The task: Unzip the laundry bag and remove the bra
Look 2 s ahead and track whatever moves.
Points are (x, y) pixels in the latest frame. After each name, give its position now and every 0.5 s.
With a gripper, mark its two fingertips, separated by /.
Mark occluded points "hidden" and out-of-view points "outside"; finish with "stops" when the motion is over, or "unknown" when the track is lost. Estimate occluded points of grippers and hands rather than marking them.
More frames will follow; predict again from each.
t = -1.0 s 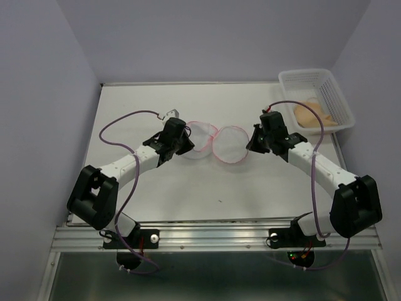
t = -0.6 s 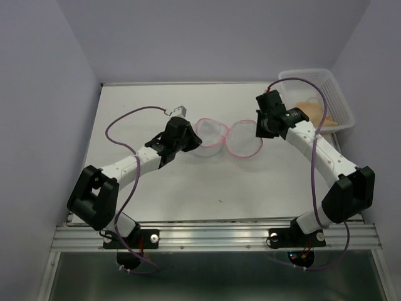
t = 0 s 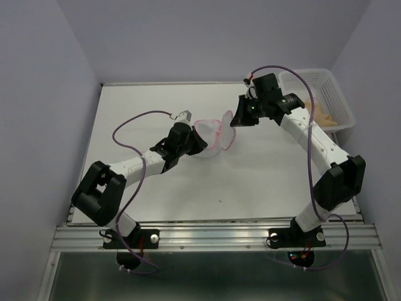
robot's left gripper: (206, 144)/(206, 144) (206, 143)/(206, 143) (202, 145)/(205, 143) (184, 144)/(199, 137) (148, 145)/(165, 133)
robot's right gripper: (230, 125)/(230, 125) (209, 115)/(209, 115) (194, 113)/(200, 116) (193, 107)/(207, 112) (248, 109)/(266, 116)

